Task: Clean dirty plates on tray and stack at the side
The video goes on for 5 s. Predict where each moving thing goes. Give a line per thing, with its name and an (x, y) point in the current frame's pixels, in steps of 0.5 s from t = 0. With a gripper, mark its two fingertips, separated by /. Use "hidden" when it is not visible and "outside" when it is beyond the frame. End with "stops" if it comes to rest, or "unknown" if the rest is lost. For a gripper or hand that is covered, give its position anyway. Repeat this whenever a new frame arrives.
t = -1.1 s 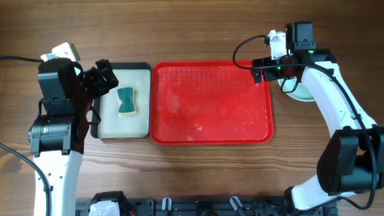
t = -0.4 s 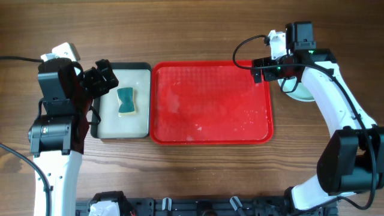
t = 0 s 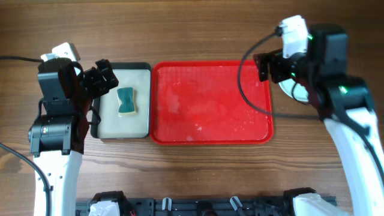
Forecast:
robot's left gripper: (76, 77)/(108, 63) (76, 77)/(108, 63) (76, 77)/(108, 64) (76, 77)/(108, 64) (76, 77)/(108, 64) (76, 77)/(108, 64) (57, 82)/(93, 67) (60, 139)/(97, 128) (71, 109)/(101, 106) (92, 107)/(118, 105) (100, 115)/(130, 113)
robot's right gripper: (256, 56)/(289, 46) (298, 39)/(354, 23) (297, 108)/(351, 100) (270, 111)/(307, 101) (283, 109)/(317, 109) stops

